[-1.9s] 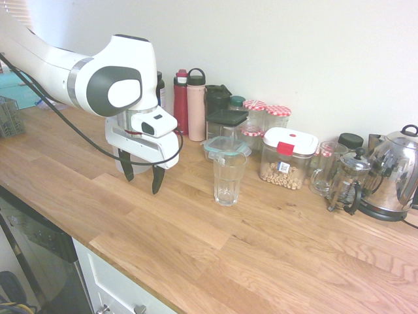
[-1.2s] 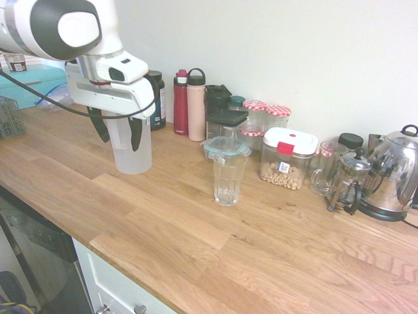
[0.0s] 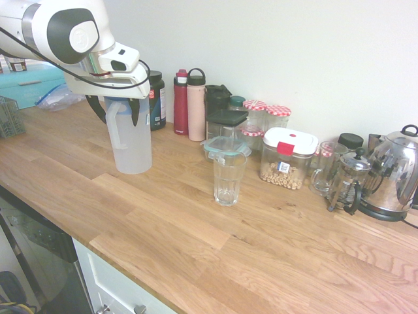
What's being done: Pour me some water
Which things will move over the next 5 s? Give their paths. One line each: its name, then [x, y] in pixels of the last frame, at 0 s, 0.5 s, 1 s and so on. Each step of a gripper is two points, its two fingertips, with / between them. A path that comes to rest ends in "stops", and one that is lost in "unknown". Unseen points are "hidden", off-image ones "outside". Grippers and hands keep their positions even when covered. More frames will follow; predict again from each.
translucent pitcher with blue lid: [129, 132] [132, 131] [132, 130] [130, 129] [131, 117] [148, 117] [170, 131] [183, 141] [206, 150] [235, 161] [242, 176]
gripper: [135, 121]/[108, 119] [135, 122]/[115, 120] [129, 122]/[120, 121] [123, 121]/[121, 121] [120, 106]/[118, 106] [139, 105]/[136, 104] [164, 125]/[161, 124] [170, 129]/[166, 129] [198, 139]/[195, 139] [229, 151]/[226, 150] [243, 166]/[239, 166]

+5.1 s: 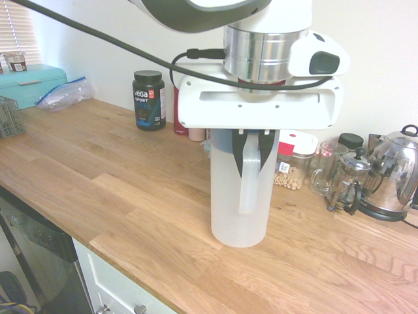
translucent pitcher with blue lid: [243, 181] [253, 191] [256, 192] [260, 191] [265, 188] [271, 185] [251, 173] [229, 159] [197, 146] [171, 128] [153, 118]
gripper: [249, 167]/[245, 167] [266, 171]/[262, 172] [269, 166]/[265, 167] [271, 163]/[268, 164] [279, 154]/[276, 156] [275, 146]/[272, 148] [277, 148]/[274, 150] [267, 142]/[264, 144] [208, 128]/[204, 129] [172, 117]/[169, 117] [142, 110]/[139, 109]

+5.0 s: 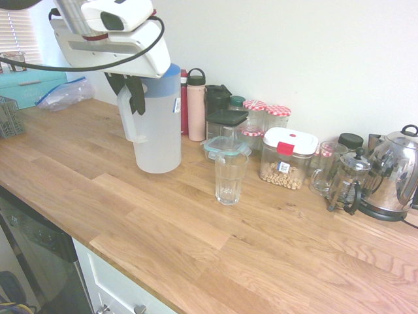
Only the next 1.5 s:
translucent pitcher with blue lid: [153, 118] [133, 120] [123, 123] [121, 127]
gripper: [142, 110]/[139, 109] [120, 112]/[118, 111] [109, 115]/[107, 115] [107, 123]/[105, 123]

